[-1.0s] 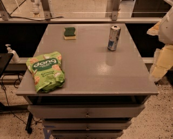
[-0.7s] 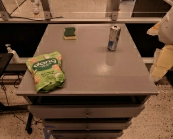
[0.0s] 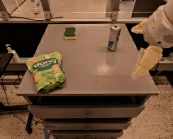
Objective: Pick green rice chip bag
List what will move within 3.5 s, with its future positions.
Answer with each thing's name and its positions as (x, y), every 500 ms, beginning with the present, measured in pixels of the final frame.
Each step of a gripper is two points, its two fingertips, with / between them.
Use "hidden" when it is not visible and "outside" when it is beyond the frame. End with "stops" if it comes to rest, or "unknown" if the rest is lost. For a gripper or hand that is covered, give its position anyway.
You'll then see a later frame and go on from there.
green rice chip bag: (46, 71) (46, 71) (46, 71) (46, 71) (45, 69) (44, 67) (51, 61) (57, 56)
robot gripper: (135, 77)/(132, 30) (101, 81)/(103, 35) (71, 87)/(77, 43) (58, 89)/(66, 49) (54, 85)/(61, 56) (53, 81)/(59, 62) (56, 72)/(60, 60) (59, 64)/(62, 56)

